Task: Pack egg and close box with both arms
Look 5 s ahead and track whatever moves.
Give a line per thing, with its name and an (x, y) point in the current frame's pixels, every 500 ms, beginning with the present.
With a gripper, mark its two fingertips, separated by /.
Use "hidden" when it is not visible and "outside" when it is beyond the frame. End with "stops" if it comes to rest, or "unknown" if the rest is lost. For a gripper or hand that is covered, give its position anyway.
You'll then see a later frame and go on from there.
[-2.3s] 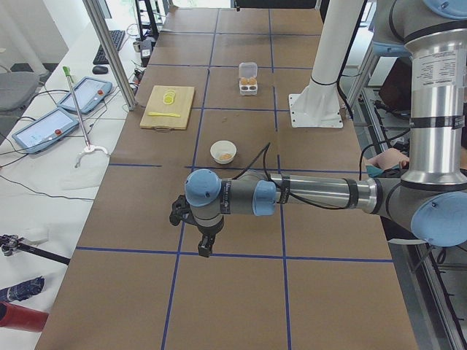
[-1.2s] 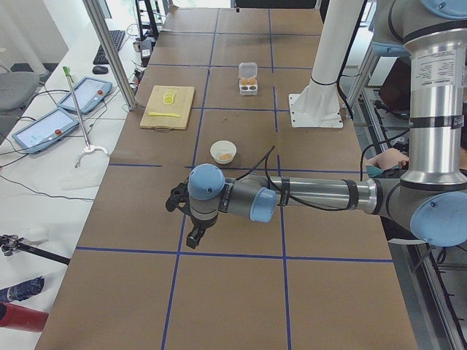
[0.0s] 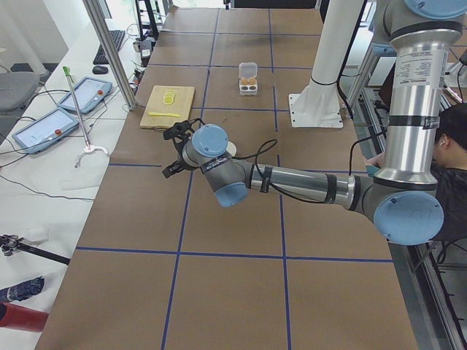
robot's left gripper: (168, 176)/(190, 163) (193, 152)/(210, 139) (208, 146)/(219, 130) (219, 146)/(221, 130) (224, 153)/(224, 140) (226, 157)/(226, 145) (225, 156)/(225, 144) (225, 158)/(226, 146) stops

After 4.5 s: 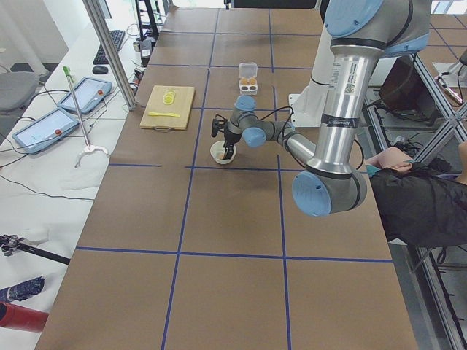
brown egg: (225, 156) (225, 156) (225, 156) (225, 154) (220, 141) (214, 129) (219, 106) (226, 80) (234, 74) (239, 76) (243, 79)
robot's left gripper: (225, 160)/(226, 148) (224, 160)/(225, 148) (224, 158)/(224, 152) (224, 157)/(224, 151) (220, 151)/(222, 144) (212, 130)/(215, 123) (211, 99)/(218, 94) (224, 78)/(230, 74) (234, 72)/(241, 69) (240, 77)/(247, 74) (243, 77)/(249, 75)

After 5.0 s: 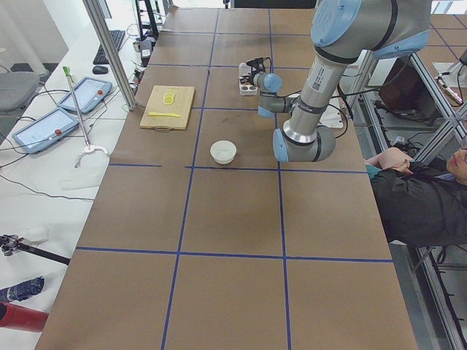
brown egg: (244, 79) (248, 83) (252, 87) (252, 87) (252, 87) (252, 87) hidden hidden hidden hidden (252, 87)
robot's left gripper: (243, 77)/(249, 75) (246, 78)/(253, 76) (247, 79)/(254, 77) (248, 79)/(255, 77) (247, 79)/(256, 76) (246, 75)/(255, 71) (245, 73)/(256, 64) (226, 89)/(238, 79) (192, 117)/(207, 109) (167, 172)/(184, 161) (164, 232)/(179, 214)

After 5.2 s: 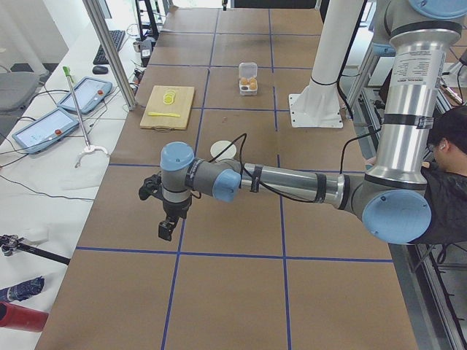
robot's left gripper: (176, 241)/(188, 219) (193, 244)/(201, 220) (191, 242)/(200, 218) (190, 240)/(199, 216) (191, 240)/(200, 216) (191, 247)/(200, 222) (194, 251)/(202, 226) (191, 243)/(201, 219) (197, 246)/(206, 222) (203, 251)/(211, 226) (205, 254)/(213, 229)
robot's right gripper: (226, 14)/(225, 9) (233, 32)/(233, 27) (244, 54)/(244, 48) (247, 66)/(247, 60) (245, 69)/(246, 63) (238, 59)/(239, 52) (227, 33)/(225, 25) (232, 9)/(228, 3) (243, 5)/outside stops

